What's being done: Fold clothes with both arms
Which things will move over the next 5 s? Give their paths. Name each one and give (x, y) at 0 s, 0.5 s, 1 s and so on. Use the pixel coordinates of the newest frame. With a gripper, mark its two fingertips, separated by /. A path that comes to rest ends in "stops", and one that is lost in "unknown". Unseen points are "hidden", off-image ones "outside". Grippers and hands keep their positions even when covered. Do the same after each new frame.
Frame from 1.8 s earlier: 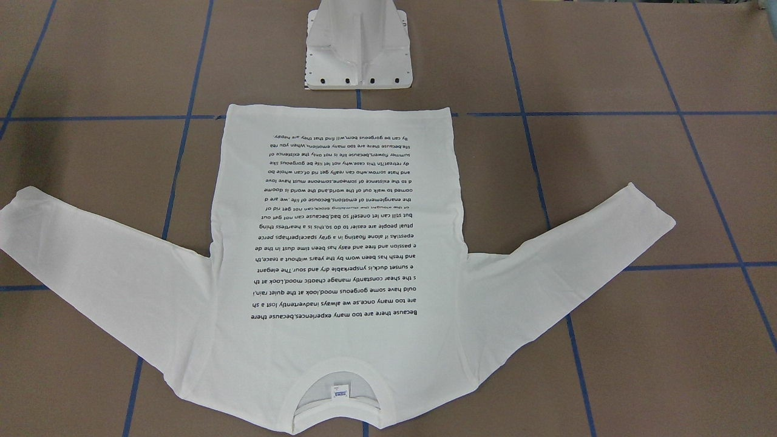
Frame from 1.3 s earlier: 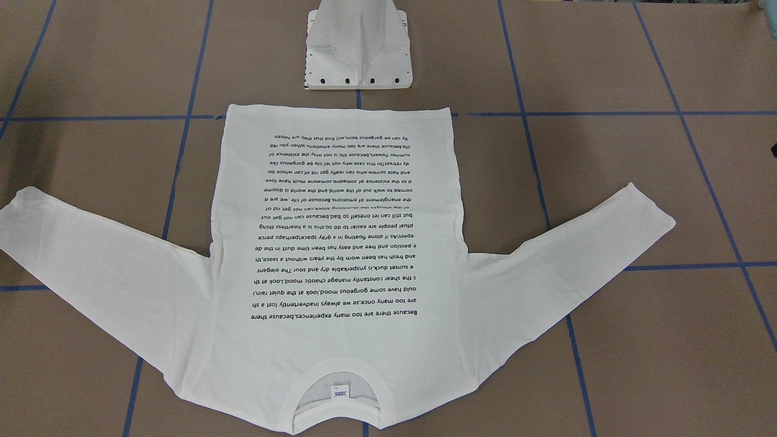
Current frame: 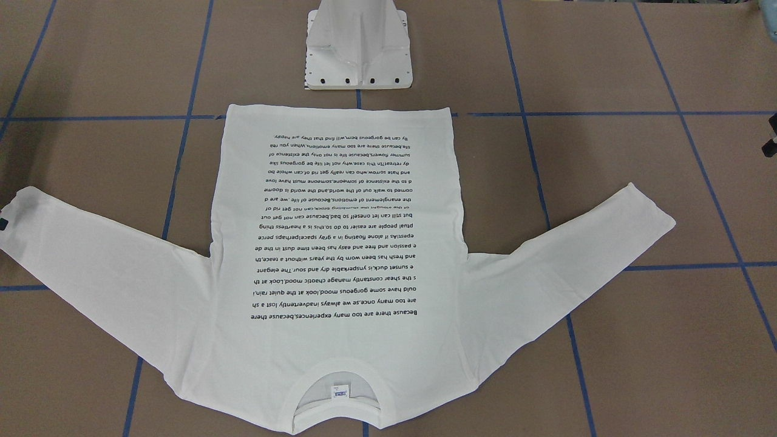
white long-sleeved shirt with black text: (334, 274) (334, 274) (334, 274) (334, 274) (335, 274) (346, 275) (355, 276) (362, 276) stops
robot's left gripper: outside/(768, 155) outside/(768, 155) outside/(768, 156) outside/(769, 156) outside/(768, 156) outside/(766, 155) outside/(762, 154) outside/(762, 154) outside/(762, 153) outside/(762, 153) outside/(751, 156)
robot's right gripper: (5, 226)/outside (3, 230)/outside outside outside (13, 229)/(12, 229) (90, 255)/(90, 254) (217, 265)/(217, 265) (361, 228)/(360, 228) (428, 234)/(427, 234) (440, 235)/(439, 235) (456, 231)/(441, 229)

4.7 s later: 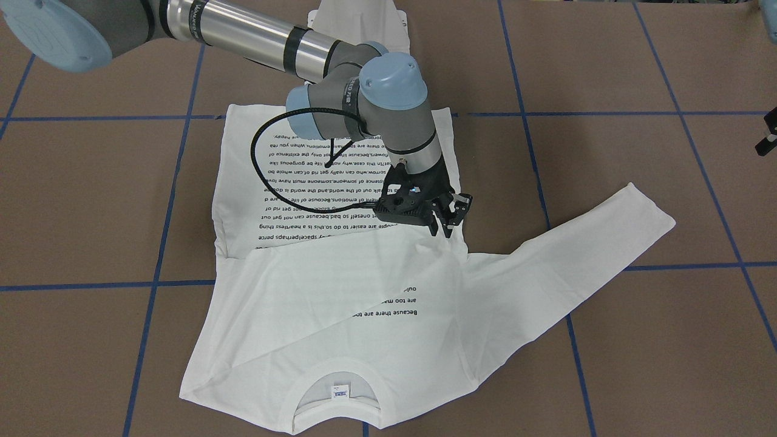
robot's left gripper: outside/(761, 154) outside/(735, 160) (740, 202)/(698, 192) (711, 223)/(678, 215) (686, 223)/(661, 217) (685, 226)/(661, 220) (681, 228)/(658, 223) (676, 227)/(663, 224) (668, 226)/(668, 226) (664, 226)/(664, 226) (642, 221)/(641, 221)
robot's right gripper: (445, 234)/(441, 233) (466, 228)/(441, 225) (382, 240)/(341, 231) (231, 252)/(193, 244) (192, 249)/(153, 241) (188, 249)/(150, 241) (187, 249)/(149, 242) (186, 249)/(148, 242) (187, 247)/(149, 240) (184, 246)/(146, 239) (169, 243)/(132, 235)

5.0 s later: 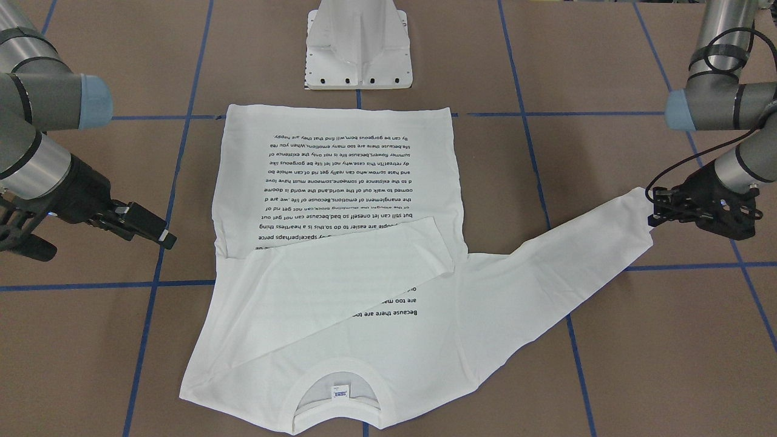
white long-sleeved shirt with black text: (363, 274) (361, 275) (353, 274) (345, 271) (337, 269) stops
robot's left gripper: (640, 220)/(640, 220) (551, 213)/(550, 213) (437, 215)/(437, 215) (324, 217)/(324, 217) (249, 202)/(249, 202) (225, 197)/(225, 196) (215, 202)/(215, 202) (214, 205)/(196, 201) (250, 187)/(207, 179) (354, 159)/(316, 148) (419, 135)/(385, 122)
robot's right gripper: (169, 243)/(132, 235) (151, 243)/(115, 235) (89, 238)/(53, 231) (33, 219)/outside (29, 216)/outside (29, 213)/outside (29, 212)/outside (30, 212)/outside (69, 203)/(36, 198) (182, 166)/(151, 156) (237, 128)/(211, 114)

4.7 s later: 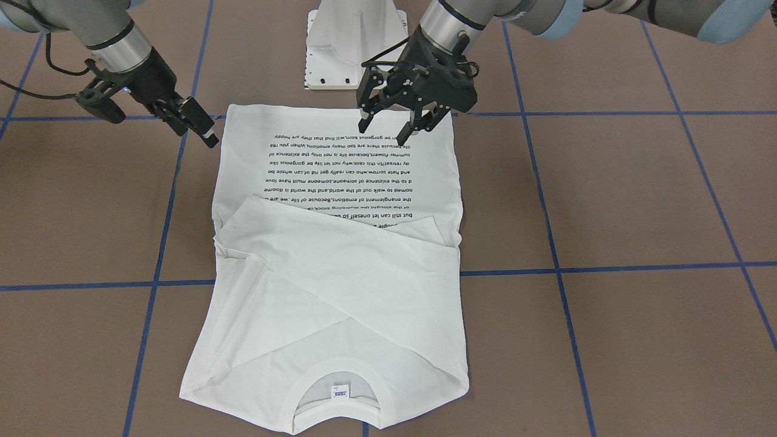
robot's left gripper: (397, 144)/(362, 131) (424, 135)/(389, 121) (430, 137)/(394, 124) (431, 137)/(395, 124) (432, 137)/(395, 124) (434, 140)/(396, 127) (444, 145)/(407, 135) (465, 123)/(435, 124) (452, 97)/(428, 102) (453, 102)/(431, 107) (454, 107)/(435, 112)
robot's right gripper: (215, 145)/(187, 134) (242, 118)/(219, 102) (244, 116)/(223, 99) (244, 114)/(224, 98) (243, 114)/(225, 99) (237, 110)/(232, 106) (238, 103)/(238, 102) (242, 96)/(242, 96) stops

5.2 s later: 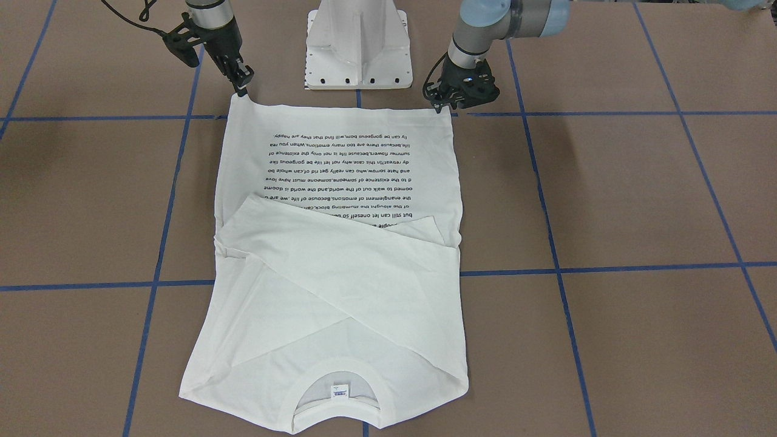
white long-sleeved shirt with black text: (335, 268) (342, 254) (348, 239) (355, 224) (356, 227) (357, 247) (358, 262) (359, 273) (359, 284) stops
robot's left gripper: (454, 108)/(436, 112) (444, 110)/(443, 110) (450, 76)/(450, 76) (445, 45)/(445, 45) (447, 63)/(446, 63) (455, 122)/(455, 122) (484, 183)/(484, 183) (488, 262)/(488, 262) (496, 314)/(496, 314) (504, 327)/(504, 327) (512, 327)/(500, 329)
robot's right gripper: (243, 95)/(242, 95) (243, 94)/(243, 94) (249, 85)/(248, 84) (254, 71)/(254, 71) (260, 83)/(259, 82) (247, 148)/(247, 148) (218, 226)/(217, 226) (216, 299)/(216, 299) (223, 334)/(223, 334) (219, 338)/(218, 338) (228, 343)/(217, 335)

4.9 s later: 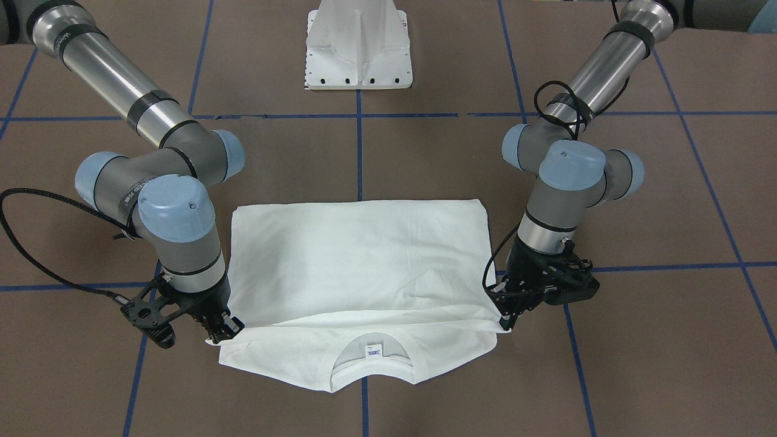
white long-sleeved shirt with black text: (359, 289) (359, 289) (359, 289) (359, 289) (359, 289) (348, 278) (334, 264) (303, 209) (292, 188) (289, 180) (287, 174)
robot's left gripper: (507, 327)/(504, 328) (521, 326)/(497, 330) (520, 323)/(495, 326) (521, 322)/(496, 325) (521, 321)/(497, 324) (522, 321)/(497, 324) (513, 312)/(489, 314) (491, 246)/(467, 244) (456, 172)/(420, 170) (428, 145)/(397, 150) (424, 155)/(397, 162)
robot's right gripper: (223, 340)/(219, 337) (246, 333)/(216, 313) (254, 246)/(231, 228) (255, 218)/(234, 200) (252, 219)/(236, 203) (244, 212)/(244, 212) (235, 178)/(235, 178) (237, 100)/(237, 99) (237, 56)/(236, 56) (251, 102)/(227, 88) (249, 156)/(223, 139)

